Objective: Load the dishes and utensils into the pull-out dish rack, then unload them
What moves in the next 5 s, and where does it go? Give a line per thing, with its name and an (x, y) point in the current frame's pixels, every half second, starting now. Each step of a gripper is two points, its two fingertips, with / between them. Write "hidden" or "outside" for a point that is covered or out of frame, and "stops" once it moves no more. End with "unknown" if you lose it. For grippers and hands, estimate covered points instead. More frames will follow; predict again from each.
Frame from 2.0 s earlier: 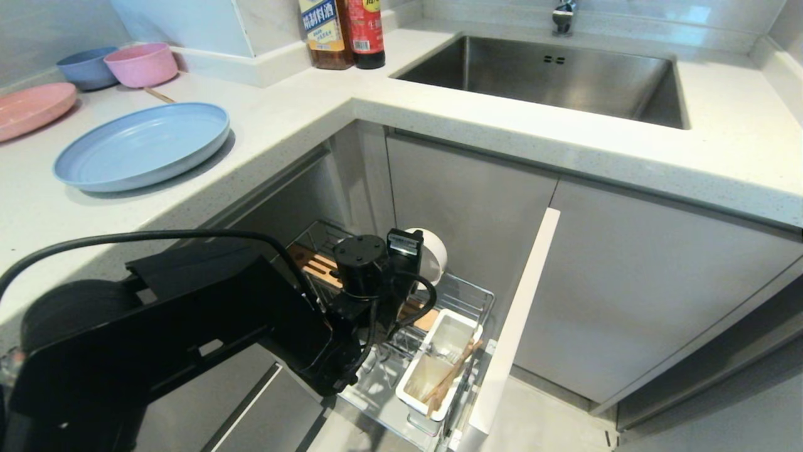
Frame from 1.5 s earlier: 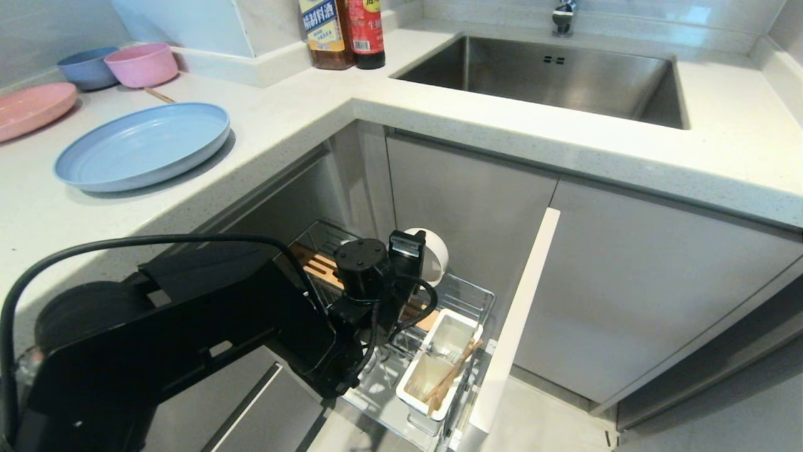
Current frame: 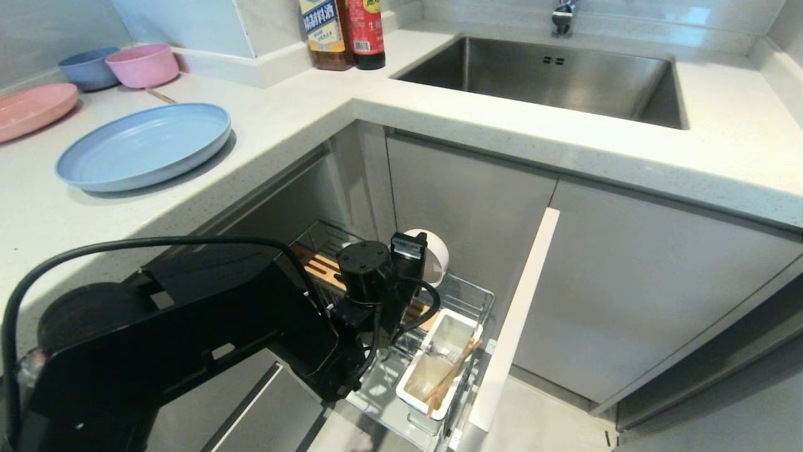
white bowl: (420, 259) (426, 260) (427, 262) (427, 264) (428, 266) (431, 268) (430, 274) (427, 279) stops
robot's left gripper: (429, 243)/(429, 242) (430, 239)/(430, 238) (432, 248)/(432, 248) (431, 253)/(431, 252) (431, 252)/(431, 252) (431, 253)/(431, 253) (430, 257)/(430, 256) (430, 259)/(430, 255) (427, 274)/(429, 244) (422, 287)/(429, 242) (412, 274)/(419, 233)

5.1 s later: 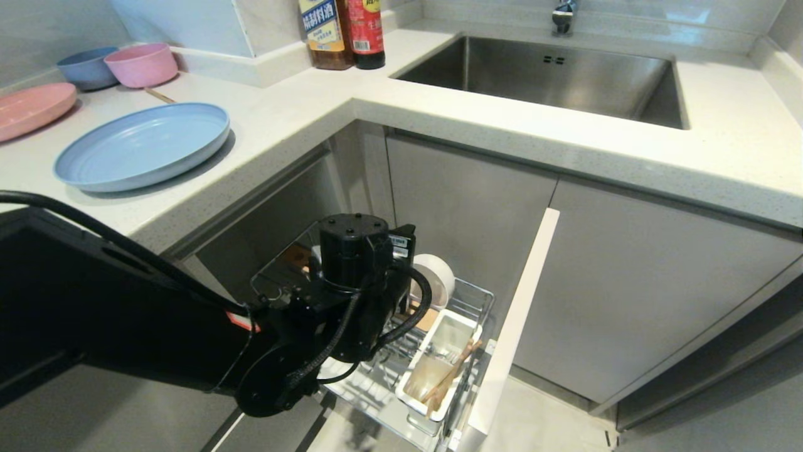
robot's left gripper: (410, 271)/(417, 234) (400, 275)/(400, 274) (343, 217)/(344, 216) (230, 46)/(232, 46) (153, 21)/(155, 22) (140, 80)/(158, 82) (140, 89)/(212, 94) (178, 112)/(257, 112) (179, 129)/(259, 121) (172, 135)/(253, 118) (160, 138)/(240, 113)

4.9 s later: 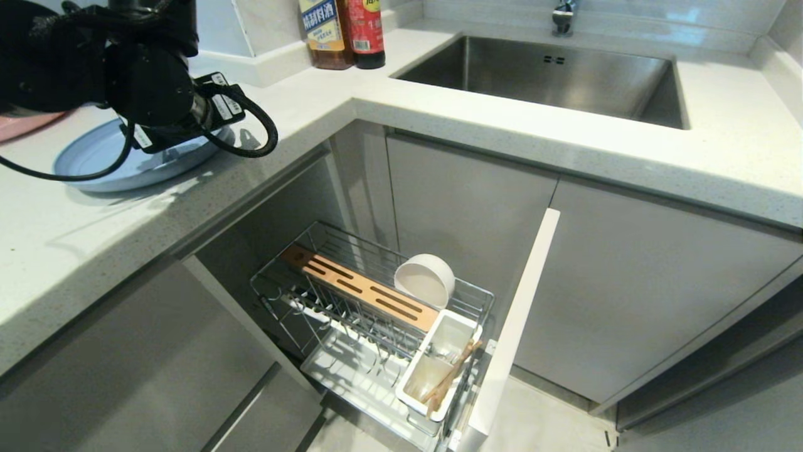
blue plate: (143, 147) (139, 149) (122, 155) (105, 165) (153, 137) (214, 90) (311, 96) (366, 173) (366, 220) (365, 267) (364, 286)
robot's left gripper: (164, 138)/(244, 114) (157, 142)/(237, 117) (178, 143)/(224, 128) (203, 131)/(204, 131) (213, 77)/(215, 76) outside outside (384, 113)/(385, 111) (389, 214)/(390, 212) (361, 232)/(362, 230) (351, 224)/(352, 222)

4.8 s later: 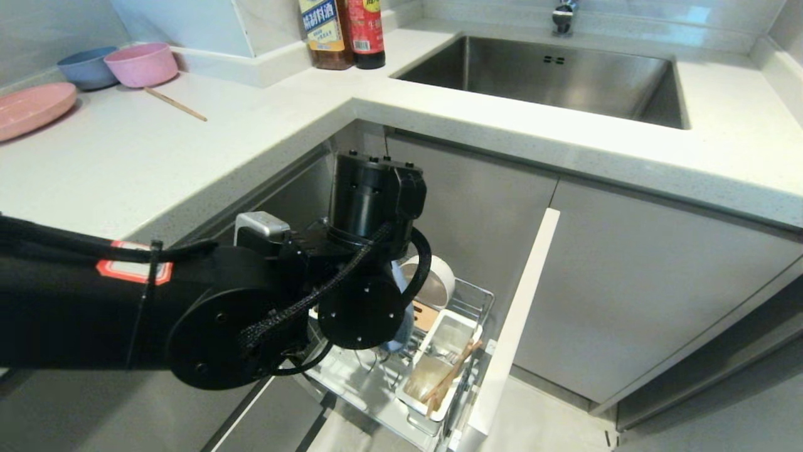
blue plate: (364, 286) (364, 285) (364, 284) (363, 288) (361, 294) (359, 299) stops
robot's left gripper: (352, 225)/(352, 224) (354, 223)/(354, 221) (353, 227)/(353, 226) (347, 239)/(347, 238) (346, 248)/(346, 247) (344, 256)/(345, 255) (343, 269)/(345, 260) (337, 285)/(349, 244) (335, 285)/(354, 227) (332, 235)/(333, 232) (287, 101)/(288, 100)

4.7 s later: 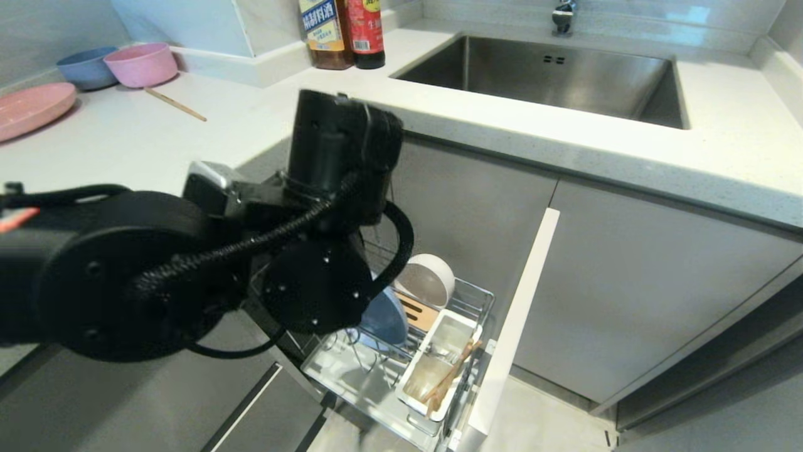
robot's left gripper: (326, 207)/(326, 206) (235, 1)/outside outside outside outside outside outside outside outside stops

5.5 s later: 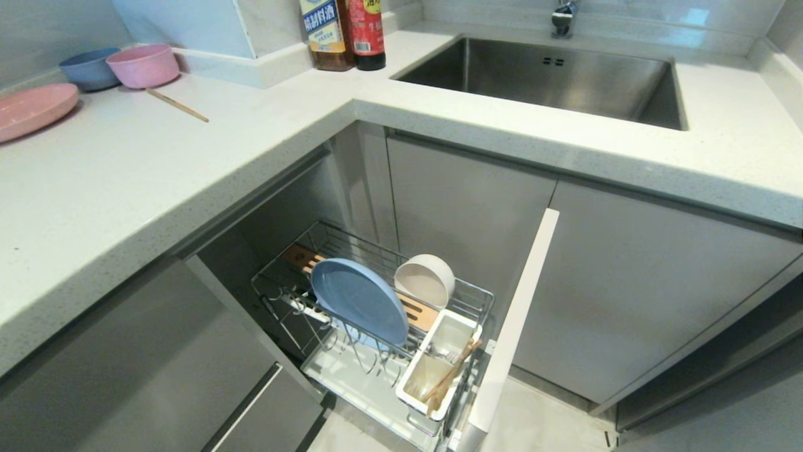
robot's left gripper: outside outside outside outside outside outside outside outside (207, 192)/(208, 191) (318, 288)/(330, 281) (341, 305)/(388, 277)

